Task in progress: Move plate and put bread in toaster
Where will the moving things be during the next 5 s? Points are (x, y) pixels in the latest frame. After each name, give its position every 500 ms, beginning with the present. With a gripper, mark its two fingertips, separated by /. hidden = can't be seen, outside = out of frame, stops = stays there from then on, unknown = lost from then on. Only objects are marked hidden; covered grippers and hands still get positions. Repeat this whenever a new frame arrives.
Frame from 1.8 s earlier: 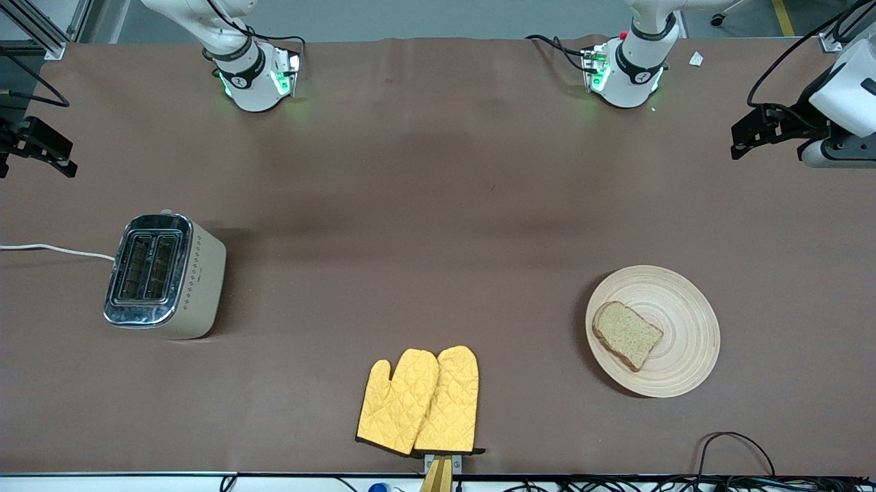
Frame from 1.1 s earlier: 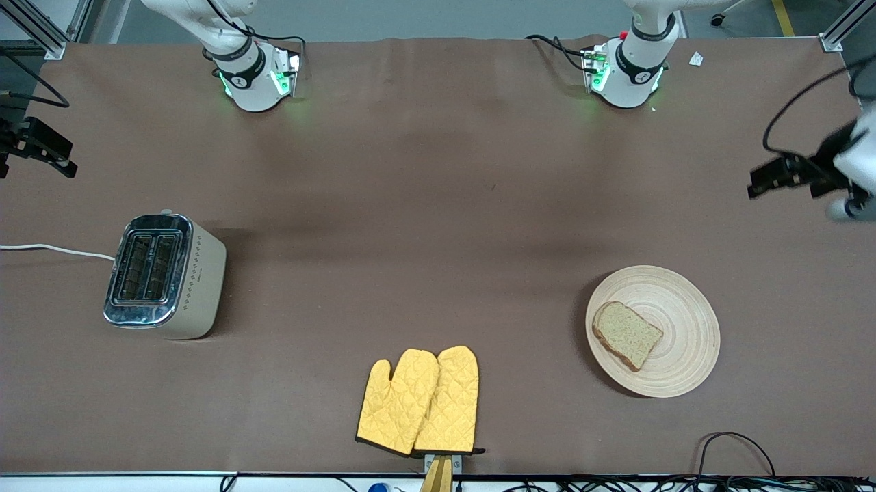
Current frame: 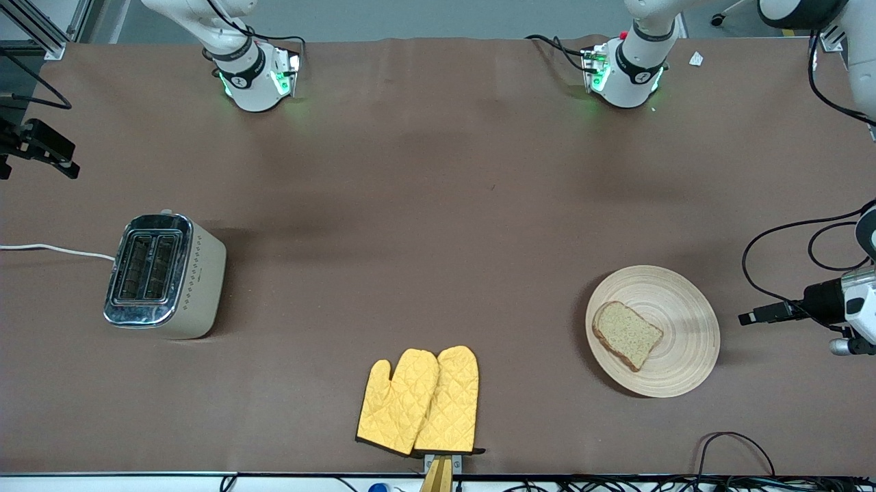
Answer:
round wooden plate: (653, 331) (653, 331) (653, 331) (648, 334) (616, 329) (553, 307) (470, 285) (411, 282) (406, 284) (400, 286) (397, 286)
slice of bread: (627, 335) (627, 335) (627, 335) (623, 338) (590, 333) (527, 308) (446, 283) (388, 281) (383, 285) (378, 288) (375, 289)
robot's left gripper: (741, 321)/(766, 319) (720, 325)/(732, 327) (711, 329)/(718, 329) (708, 329)/(710, 329) (676, 322)/(677, 323) (616, 311)/(617, 312) (532, 298)/(533, 299) (457, 283)/(459, 285) (437, 275)/(439, 277) (441, 281)/(443, 282) (451, 281)/(454, 283)
robot's right gripper: (11, 175)/(75, 174) (11, 175)/(75, 174) (11, 175)/(75, 174) (11, 174)/(75, 174) (11, 174)/(75, 174) (11, 174)/(75, 174) (11, 174)/(75, 174) (11, 174)/(75, 174) (11, 174)/(74, 174) (13, 173)/(76, 172) (43, 185)/(103, 182)

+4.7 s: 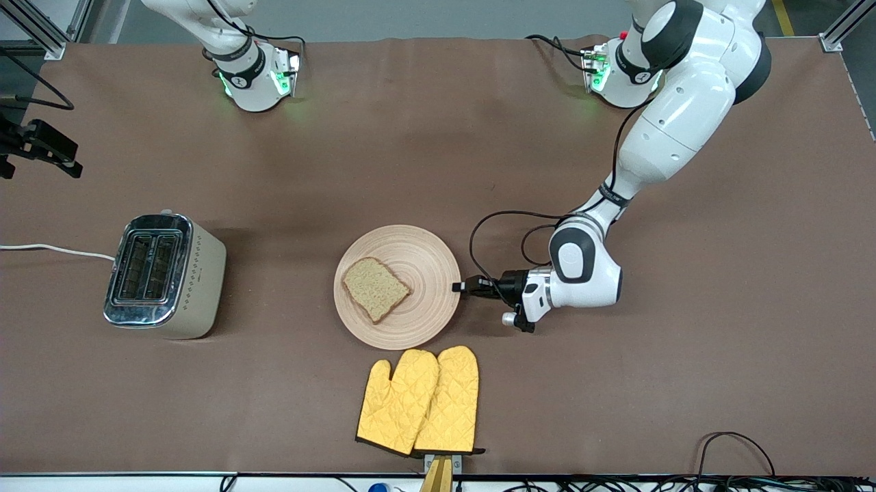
slice of bread: (375, 290) (376, 289) (376, 287) (376, 287) (376, 287) (376, 287) (377, 288) (374, 289) (346, 284) (275, 267) (205, 251)
robot's left gripper: (452, 286)/(454, 287) (449, 280)/(458, 283) (507, 317)/(530, 319) (564, 330)/(596, 332) (620, 295)/(667, 296) (715, 246)/(772, 241) (739, 186)/(802, 181) (739, 153)/(803, 149) (731, 158)/(793, 154) (720, 163)/(781, 161) (719, 164)/(779, 162)
robot's right gripper: (15, 174)/(78, 173) (97, 198)/(152, 196) (212, 237)/(257, 240) (287, 261)/(324, 275) (318, 274)/(350, 289) (336, 275)/(359, 287) (346, 270)/(365, 280) (354, 274)/(356, 275) (338, 270)/(340, 271) (252, 256)/(255, 257) (162, 240)/(166, 240)

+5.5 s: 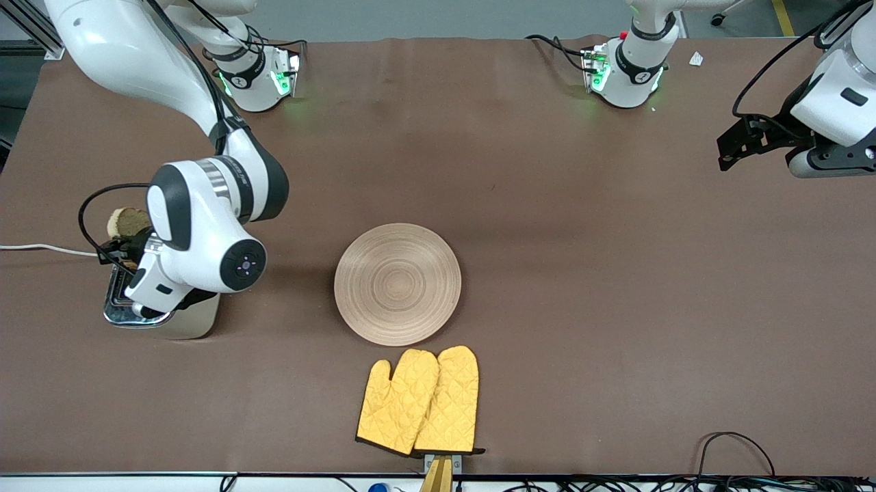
slice of bread: (131, 234) (106, 246) (122, 254) (142, 257) (151, 265) (159, 272) stops
robot's right gripper: (117, 241)/(119, 240) (86, 254)/(89, 253) (109, 258)/(111, 257) (163, 246)/(165, 246) (179, 242)/(182, 242) (139, 245)/(141, 245) (141, 261)/(143, 261) (136, 263)/(142, 263) (113, 264)/(156, 263) (102, 272)/(152, 273) (64, 241)/(115, 239)

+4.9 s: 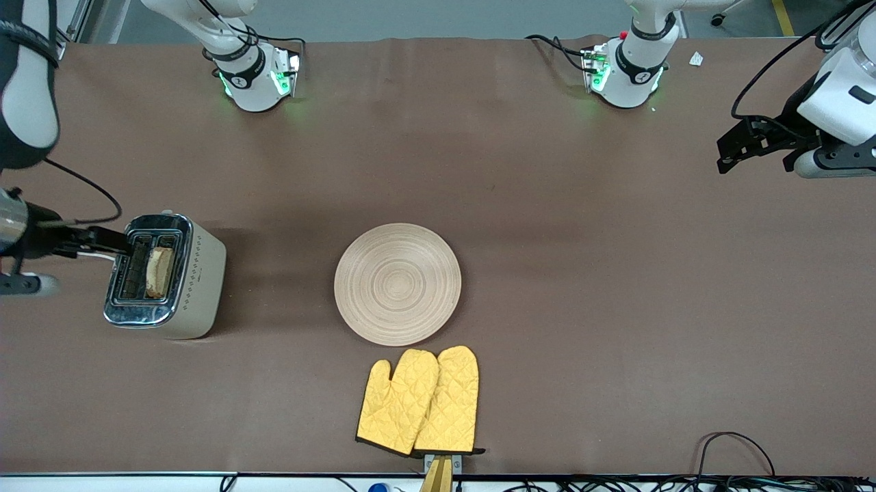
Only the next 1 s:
robot's right gripper: (76, 251)/(127, 249) (52, 198)/(106, 195) (37, 166)/(91, 163)

